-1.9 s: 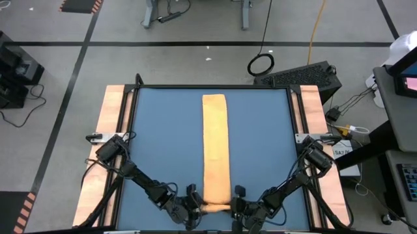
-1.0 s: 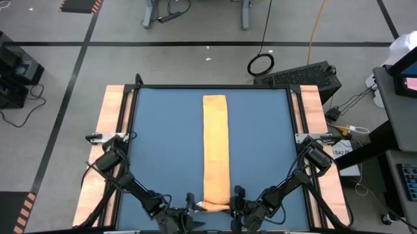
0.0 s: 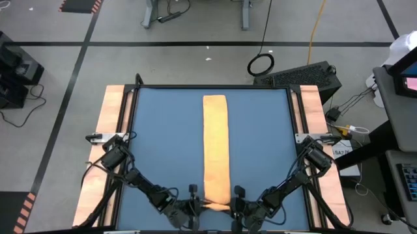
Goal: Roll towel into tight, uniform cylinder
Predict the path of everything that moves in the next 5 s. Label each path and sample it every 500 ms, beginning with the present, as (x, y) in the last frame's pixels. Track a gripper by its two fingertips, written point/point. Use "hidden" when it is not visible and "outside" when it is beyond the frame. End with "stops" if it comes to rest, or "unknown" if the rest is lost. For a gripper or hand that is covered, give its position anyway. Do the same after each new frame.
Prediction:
robot's left gripper: (212, 204)/(212, 207) (211, 208)/(211, 210) (213, 206)/(213, 208) (212, 206)/(212, 207) (212, 204)/(212, 209) (205, 199)/(205, 211) (210, 204)/(209, 216) (208, 203)/(207, 213) (207, 204)/(207, 205) (208, 209)/(208, 210) (208, 211)/(208, 212)
robot's right gripper: (221, 209)/(221, 208) (228, 223)/(228, 210) (226, 223)/(226, 210) (224, 218)/(224, 206) (224, 213)/(225, 204) (224, 209)/(224, 208) (220, 208)/(220, 207) (220, 209)/(220, 208) (223, 219)/(223, 210) (225, 220)/(225, 205) (225, 214)/(226, 203)

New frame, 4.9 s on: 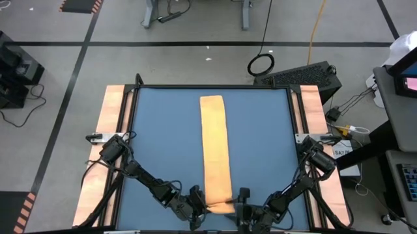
robot's left gripper: (208, 211)/(208, 212) (208, 210)/(208, 211) (204, 203)/(204, 212) (201, 208)/(201, 221) (205, 204)/(204, 215) (206, 203)/(205, 207) (204, 205)/(204, 207) (209, 205)/(209, 207) (210, 203)/(209, 206) (209, 201)/(208, 209) (205, 201)/(203, 215)
robot's right gripper: (225, 215)/(225, 203) (224, 211)/(225, 206) (222, 211)/(222, 210) (219, 208)/(219, 207) (217, 207)/(217, 206) (216, 207)/(217, 205) (223, 219)/(222, 209) (224, 218)/(222, 202) (222, 213)/(222, 203) (221, 206)/(222, 202) (217, 205)/(217, 204)

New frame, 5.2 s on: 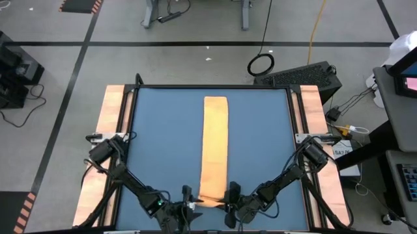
robot's left gripper: (205, 202)/(203, 214) (206, 200)/(205, 208) (206, 202)/(206, 203) (209, 201)/(208, 202) (210, 199)/(210, 200) (211, 198)/(211, 199) (212, 195)/(212, 198) (209, 196)/(208, 207) (207, 196)/(206, 209) (207, 199)/(207, 200) (210, 199)/(210, 201)
robot's right gripper: (216, 206)/(216, 204) (215, 206)/(215, 204) (216, 208)/(217, 204) (227, 221)/(226, 208) (221, 215)/(220, 204) (218, 205)/(219, 195) (220, 198)/(221, 190) (220, 195)/(221, 194) (216, 202)/(216, 200) (218, 205)/(218, 200) (227, 218)/(227, 205)

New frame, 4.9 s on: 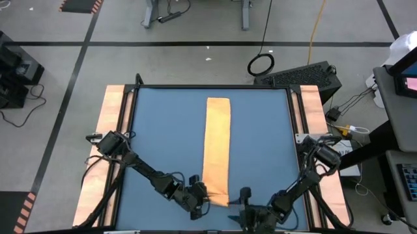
robot's left gripper: (209, 198)/(209, 200) (210, 201)/(210, 202) (209, 198)/(209, 200) (208, 197)/(208, 207) (207, 202)/(205, 214) (207, 193)/(206, 204) (206, 198)/(206, 200) (204, 200)/(204, 204) stops
robot's right gripper: (227, 215)/(227, 202) (224, 210)/(224, 200) (219, 203)/(219, 199) (219, 204)/(220, 202) (219, 206)/(219, 205) (219, 207)/(219, 206) (221, 210)/(222, 204) (226, 213)/(226, 201) (220, 214)/(220, 202) (218, 207)/(219, 195) (221, 208)/(222, 197)

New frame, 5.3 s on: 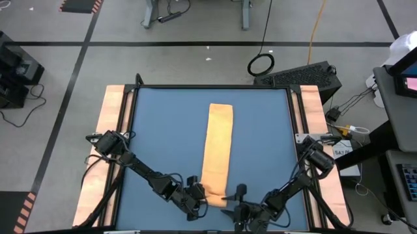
robot's left gripper: (205, 200)/(205, 204) (206, 200)/(206, 204) (205, 200)/(205, 209) (203, 199)/(201, 213) (203, 195)/(202, 208) (203, 192)/(202, 204) (201, 199)/(201, 202) (201, 197)/(201, 199) (201, 196)/(201, 199) (201, 196)/(202, 199) (199, 194)/(199, 207)
robot's right gripper: (221, 210)/(221, 199) (220, 205)/(221, 196) (220, 204)/(220, 201) (219, 200)/(219, 199) (217, 202)/(217, 200) (217, 203)/(217, 202) (217, 205)/(218, 201) (219, 216)/(218, 206) (216, 209)/(216, 199) (214, 202)/(215, 194) (216, 198)/(216, 196)

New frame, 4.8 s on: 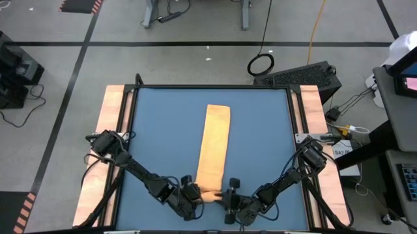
robot's left gripper: (201, 195)/(202, 203) (200, 197)/(199, 212) (197, 192)/(196, 204) (196, 190)/(196, 192) (195, 195)/(195, 197) (197, 197)/(197, 200) (196, 197)/(196, 200) (194, 196)/(195, 201) (187, 192)/(188, 206) (191, 198)/(190, 209) (193, 193)/(192, 202)
robot's right gripper: (216, 199)/(217, 195) (213, 198)/(213, 197) (211, 199)/(211, 198) (212, 203)/(212, 198) (217, 212)/(216, 203) (211, 203)/(212, 193) (209, 201)/(209, 192) (209, 199)/(209, 198) (207, 200)/(207, 199) stops

